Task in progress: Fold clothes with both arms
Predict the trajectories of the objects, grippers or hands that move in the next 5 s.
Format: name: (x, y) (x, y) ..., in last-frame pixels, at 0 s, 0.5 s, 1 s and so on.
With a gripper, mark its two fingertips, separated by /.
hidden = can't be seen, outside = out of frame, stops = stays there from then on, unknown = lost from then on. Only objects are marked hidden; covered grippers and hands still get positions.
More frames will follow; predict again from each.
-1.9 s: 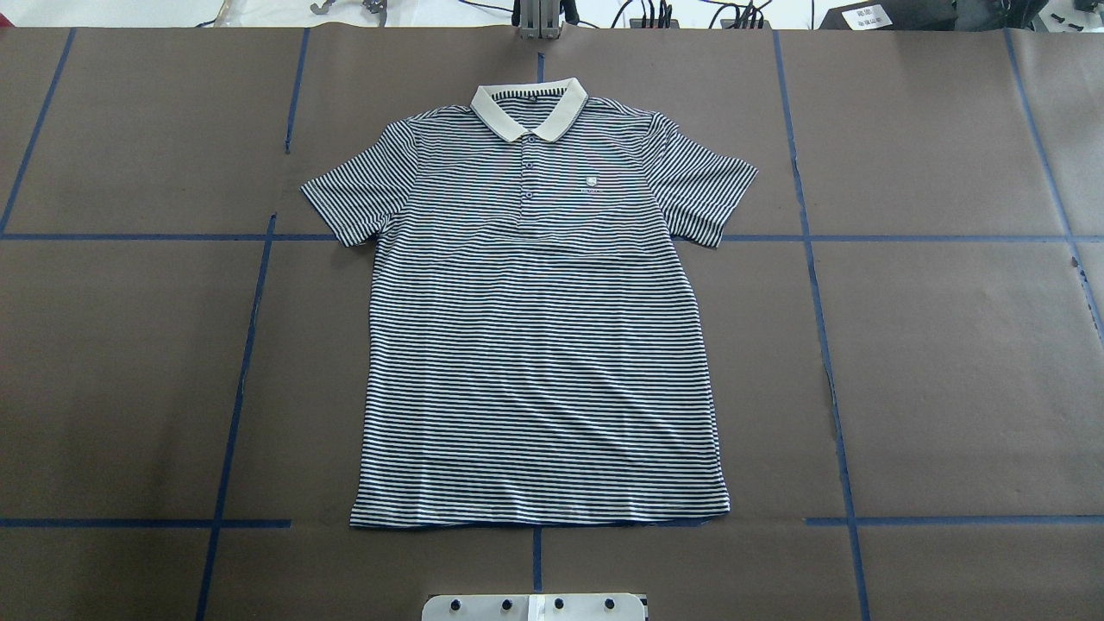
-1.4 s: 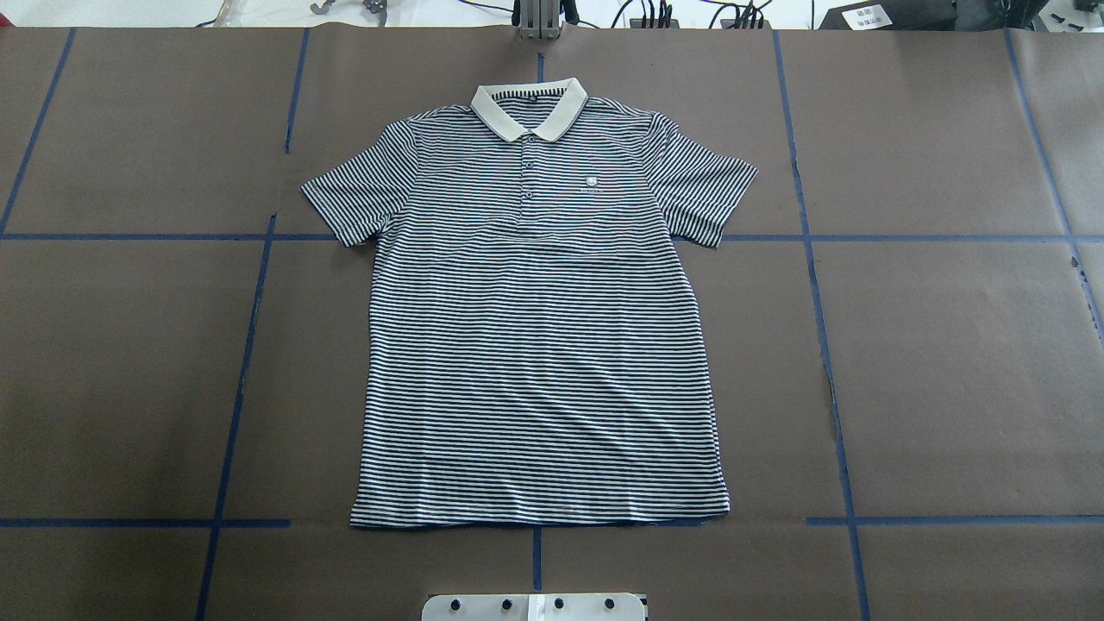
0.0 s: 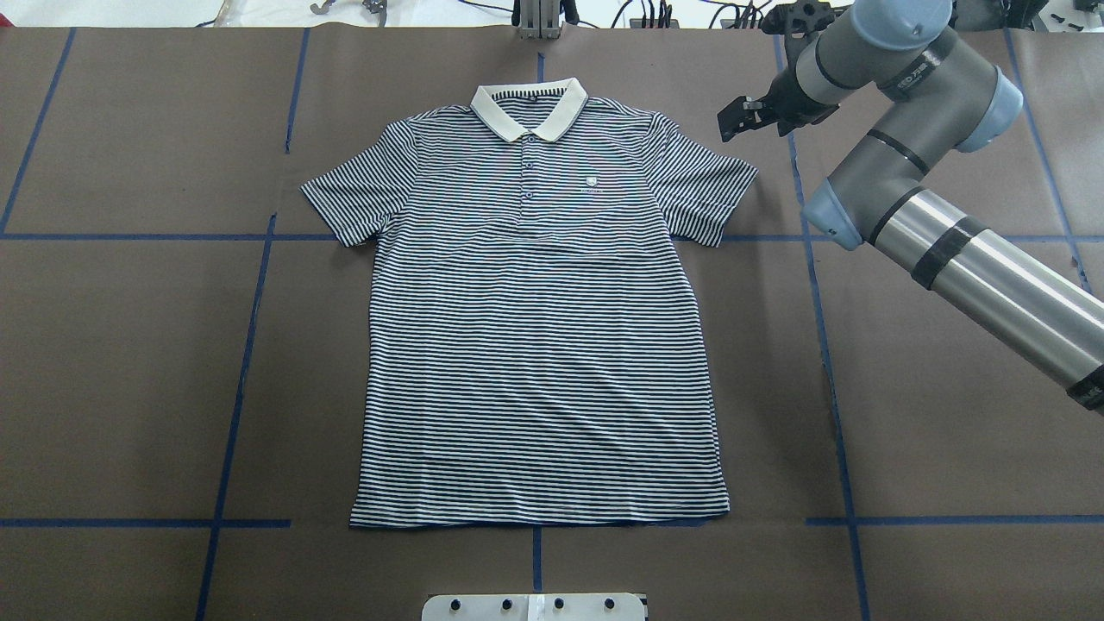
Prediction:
robot's left gripper: outside outside outside outside outside outside outside outside (119, 93)/(182, 91) (249, 140)/(308, 130) (287, 186)/(343, 175)
robot's right gripper: (722, 138)/(775, 133) (718, 162)/(766, 155) (719, 177)/(762, 171) (719, 178)/(748, 173) (715, 161)/(716, 161) (626, 153)/(627, 153) (574, 154)/(577, 154) (558, 145)/(602, 139) (593, 139)/(653, 137) (634, 151)/(698, 154) (641, 155)/(705, 158)

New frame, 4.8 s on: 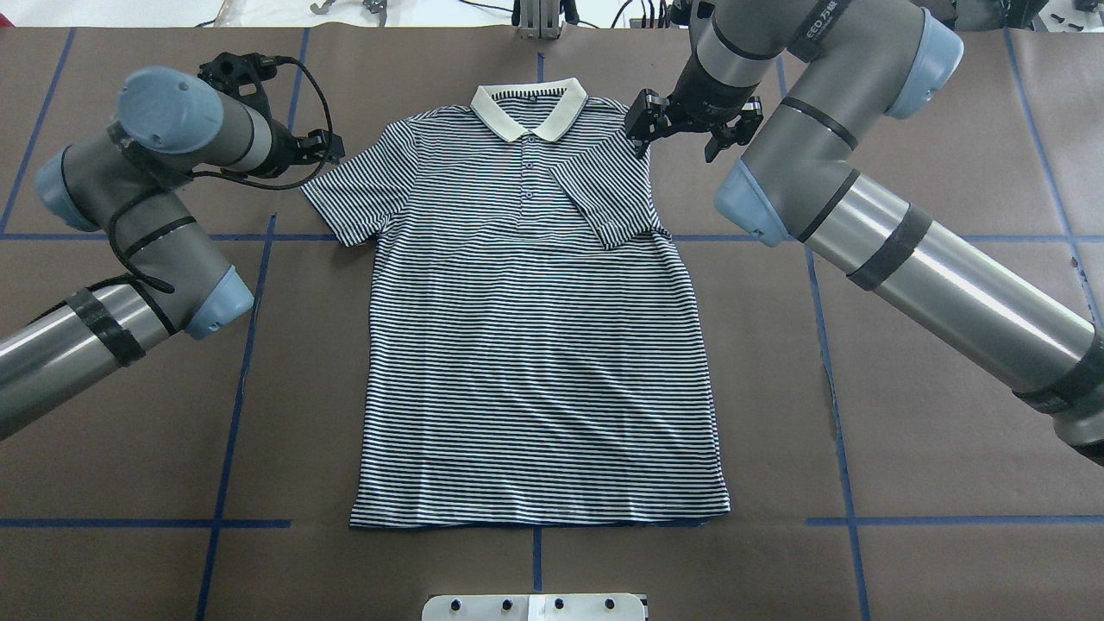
robot's left gripper: (278, 169)/(335, 158) (286, 192)/(341, 182) (289, 197)/(343, 188) (301, 194)/(344, 187) (335, 183)/(339, 182) (384, 157)/(386, 156) (457, 156)/(459, 155) (473, 153)/(488, 146) (456, 170)/(510, 148) (360, 216)/(426, 206) (325, 232)/(394, 225)
robot's right gripper: (639, 154)/(702, 157) (641, 155)/(704, 159) (642, 156)/(705, 159) (642, 156)/(705, 159) (642, 156)/(705, 160) (651, 162)/(713, 166) (659, 168)/(721, 172) (661, 167)/(722, 170) (668, 180)/(730, 184) (683, 310)/(748, 317) (667, 430)/(733, 437)

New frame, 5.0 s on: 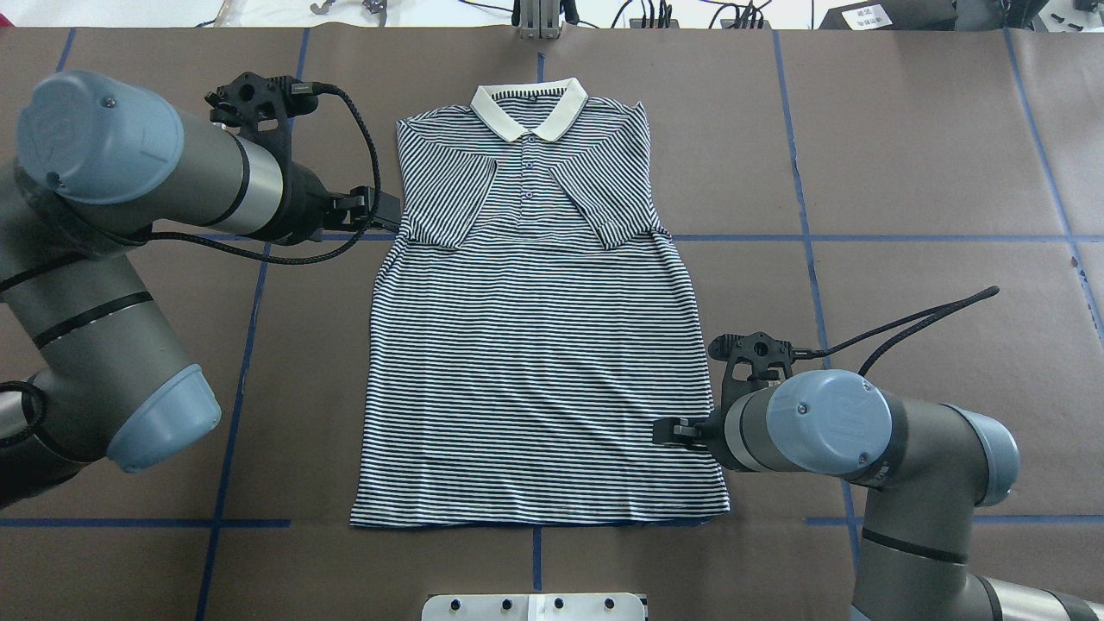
robot's left gripper: (325, 232)/(395, 225) (331, 231)/(401, 223) (333, 231)/(404, 223) (333, 232)/(404, 223) (319, 253)/(388, 241) (314, 432)/(379, 404) (327, 541)/(389, 511) (328, 532)/(389, 503) (334, 529)/(390, 503) (349, 524)/(388, 505) (388, 511)/(389, 511)
robot's right gripper: (668, 435)/(734, 442) (683, 465)/(749, 472) (689, 478)/(744, 483) (711, 484)/(715, 485) (703, 482)/(704, 482) (696, 474)/(696, 474) (692, 468)/(693, 468) stops

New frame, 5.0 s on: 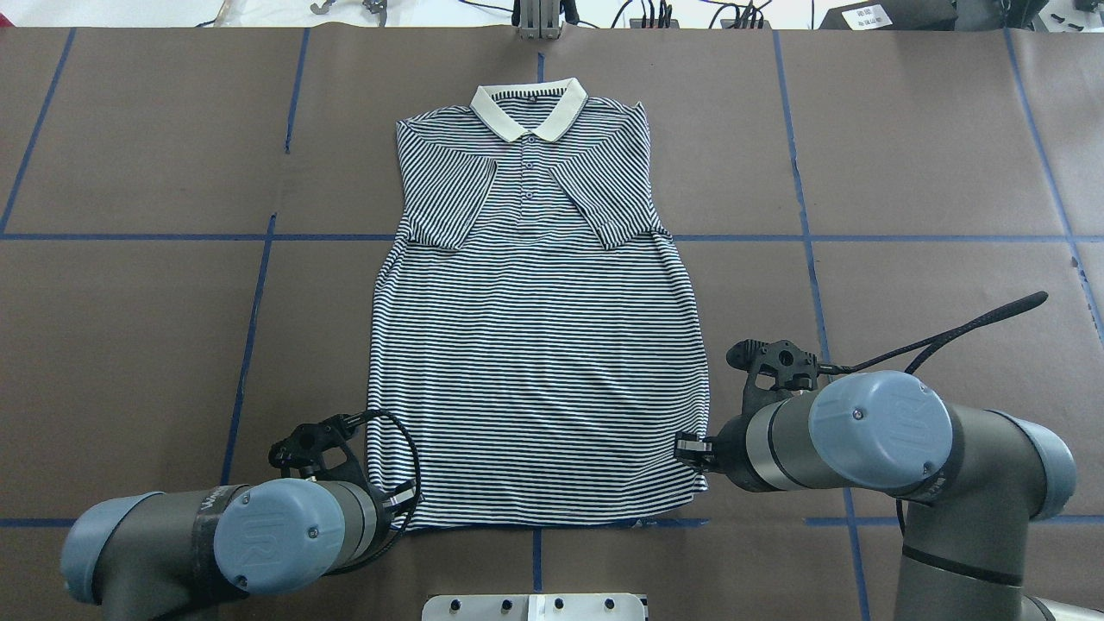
striped polo shirt: (536, 316) (536, 317) (541, 373) (540, 356) (539, 305) (540, 278) (540, 271) (540, 265) stops
robot's left gripper: (390, 511)/(391, 510) (388, 507)/(389, 507) (362, 568)/(364, 567) (362, 547)/(363, 547) (367, 357)/(368, 356) (370, 255)/(371, 254) (379, 221)/(380, 221) (385, 196)/(386, 196) (378, 188)/(379, 188) stops
robot's right gripper: (697, 462)/(697, 462) (710, 473)/(711, 473) (729, 534)/(730, 534) (729, 452)/(730, 452) (703, 273)/(704, 273) (696, 180)/(696, 180) (681, 154)/(682, 154) (678, 149)/(679, 149) (678, 142)/(678, 142) stops

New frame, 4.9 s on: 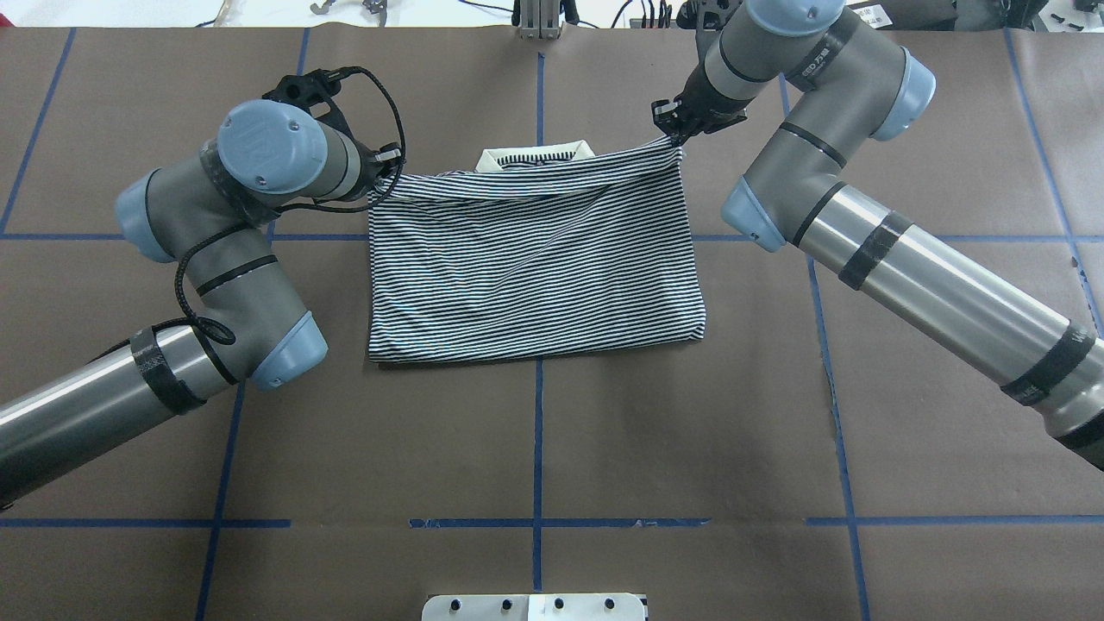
striped polo shirt: (536, 259) (536, 259) (536, 260) (536, 260) (536, 260) (536, 260) (536, 260) (536, 263) (564, 302) (618, 389) (650, 452)
robot's left gripper: (377, 180)/(378, 180) (379, 180)/(381, 179) (360, 185)/(404, 165) (355, 185)/(411, 160) (361, 180)/(418, 153) (361, 179)/(419, 152) (360, 180)/(417, 153) (360, 181)/(417, 154) (364, 179)/(422, 151) (368, 194)/(425, 164) (384, 231)/(442, 201)
robot's right gripper: (674, 140)/(674, 140) (670, 140)/(672, 140) (648, 142)/(697, 141) (639, 233)/(696, 238) (646, 295)/(704, 303) (651, 313)/(709, 322) (658, 323)/(698, 329) (677, 328)/(679, 328) (704, 396)/(705, 396) (760, 550)/(762, 549) (760, 603)/(790, 601)

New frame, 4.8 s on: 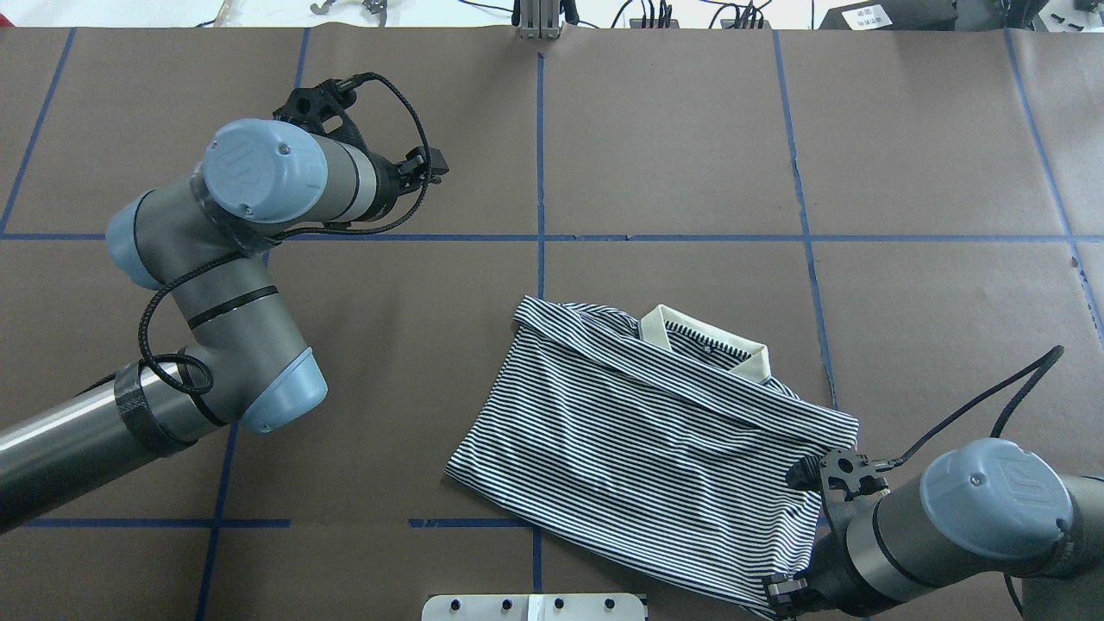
striped polo shirt: (650, 450) (650, 453) (650, 454) (651, 455) (652, 455) (644, 450) (601, 414) (552, 362) (526, 317) stops
robot's left gripper: (378, 209)/(435, 178) (397, 291)/(457, 258) (445, 461)/(498, 422) (441, 484)/(489, 444) (458, 472)/(473, 458) (454, 432)/(455, 431) (415, 313)/(417, 312) (431, 215)/(432, 214) (455, 158)/(457, 157) (437, 145)/(465, 133) (385, 159)/(442, 144)
robot's right gripper: (777, 605)/(779, 604) (721, 532)/(773, 532) (685, 404)/(751, 414) (672, 370)/(738, 382) (677, 354)/(743, 368) (682, 351)/(747, 366) (680, 347)/(745, 362) (687, 334)/(752, 349) (689, 328)/(754, 344) (690, 326)/(755, 342) (674, 335)/(739, 345)

